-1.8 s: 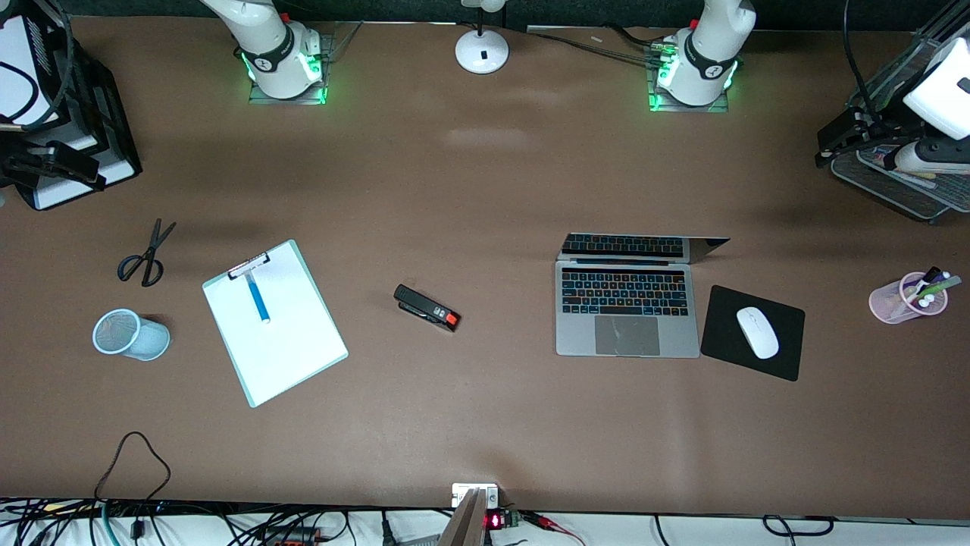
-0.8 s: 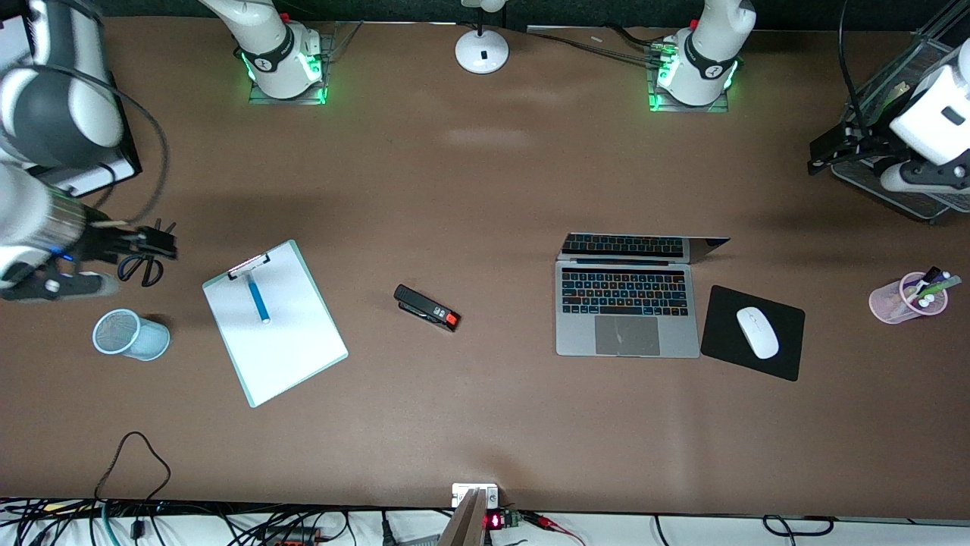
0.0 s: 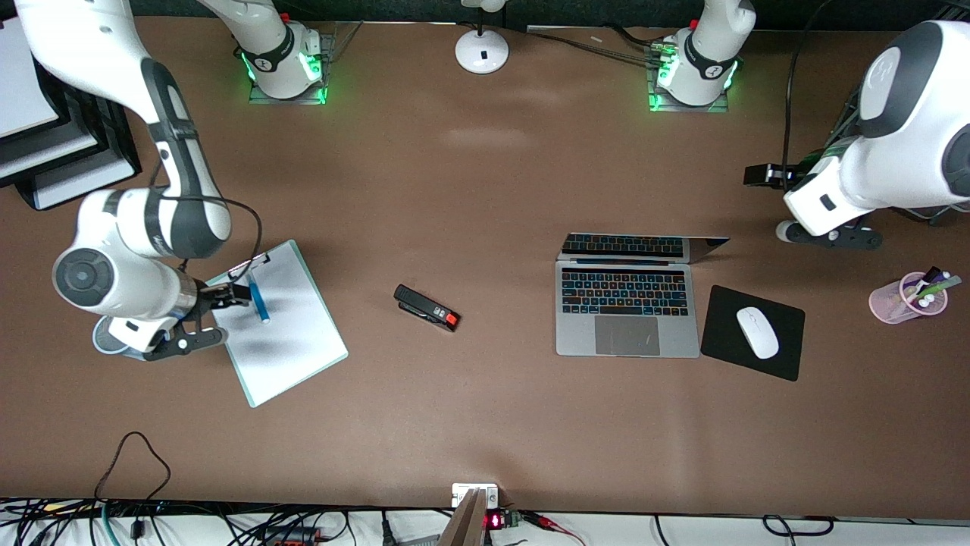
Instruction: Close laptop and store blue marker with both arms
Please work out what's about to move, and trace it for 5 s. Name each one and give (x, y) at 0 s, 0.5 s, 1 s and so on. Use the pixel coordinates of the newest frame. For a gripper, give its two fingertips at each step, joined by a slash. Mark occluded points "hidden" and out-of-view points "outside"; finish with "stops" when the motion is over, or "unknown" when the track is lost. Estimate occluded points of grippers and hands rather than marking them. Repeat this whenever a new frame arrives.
blue marker: (258, 296) (258, 296) (258, 296) (258, 296) (258, 296) (258, 296) hidden (179, 329) (169, 326) (129, 323) (107, 321)
robot's left gripper: (751, 180)/(805, 185) (695, 188)/(747, 188) (663, 199)/(711, 195) (638, 219)/(684, 216) (622, 231)/(667, 236) (615, 264)/(660, 268) (604, 302)/(646, 306) (599, 316)/(640, 319) (601, 322)/(642, 324) (649, 345)/(695, 346) (759, 304)/(816, 305)
robot's right gripper: (199, 314)/(243, 302) (231, 328)/(271, 313) (241, 326)/(275, 307) (249, 323)/(268, 312) (252, 322)/(266, 314) (256, 320)/(263, 316) (253, 324)/(260, 320) (214, 342)/(223, 337) (174, 336)/(182, 328) (132, 336)/(139, 327) (110, 334)/(116, 325)

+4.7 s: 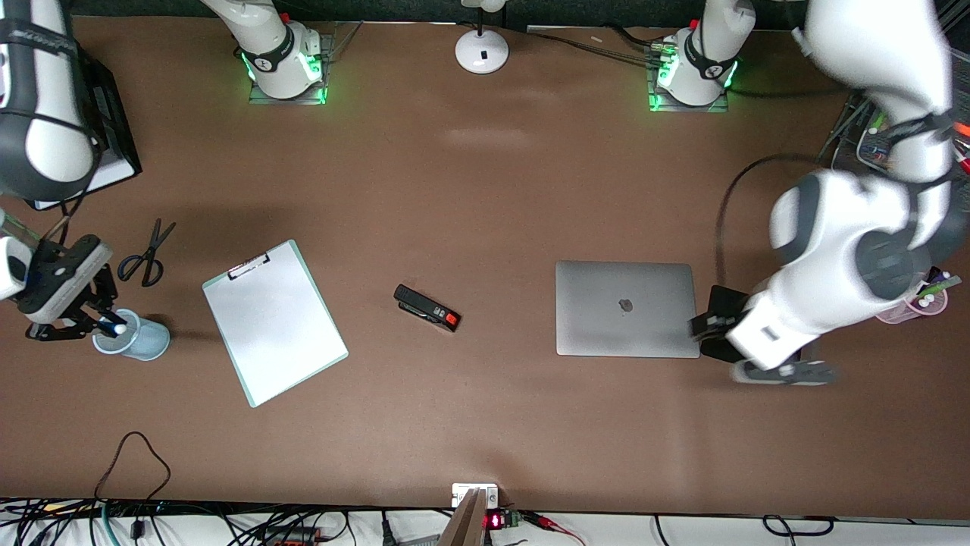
blue marker: (103, 323) (112, 320) (120, 316) (118, 313) (115, 315) (119, 318) (122, 321) (125, 325) (129, 332) stops
robot's left gripper: (701, 335)/(752, 337) (798, 286)/(856, 284) (819, 252)/(879, 250) (848, 210)/(913, 207) (835, 192)/(900, 191) (807, 162)/(872, 164) (819, 155)/(885, 155) (832, 162)/(897, 160) (822, 171)/(887, 171) (795, 168)/(860, 171) (806, 173)/(872, 175)
robot's right gripper: (113, 334)/(120, 326) (120, 326)/(125, 318) (138, 317)/(141, 309) (130, 312)/(133, 304) (126, 312)/(129, 304) (136, 307)/(138, 300) (132, 309)/(134, 302) (134, 317)/(136, 309) (132, 317)/(135, 307) (92, 333)/(111, 289) (79, 315)/(104, 264)

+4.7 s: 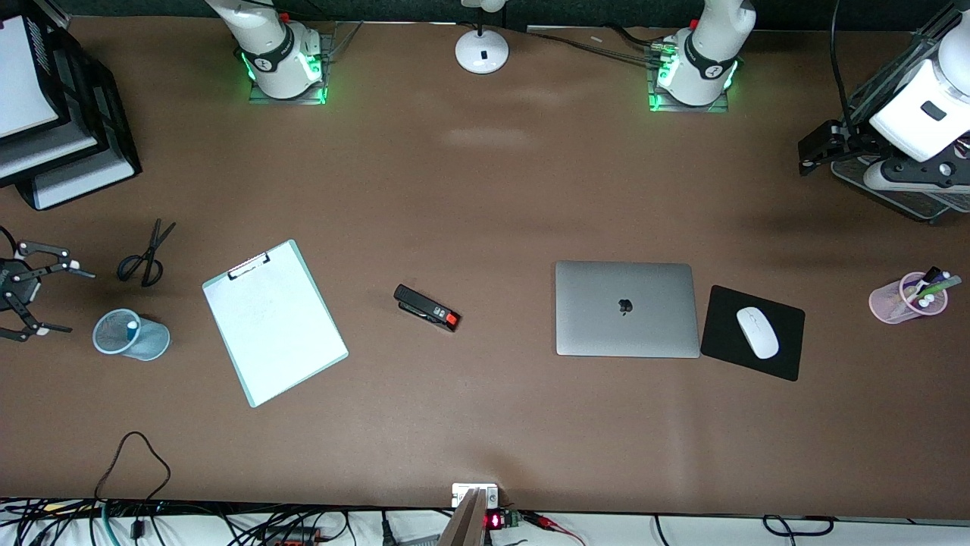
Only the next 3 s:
robot's right gripper: (76, 327)/(98, 278) (92, 301)/(120, 253) (139, 281)/(181, 254) (141, 243)/(192, 234) (51, 194)/(110, 196) (49, 187)/(108, 190) (46, 173)/(105, 175)

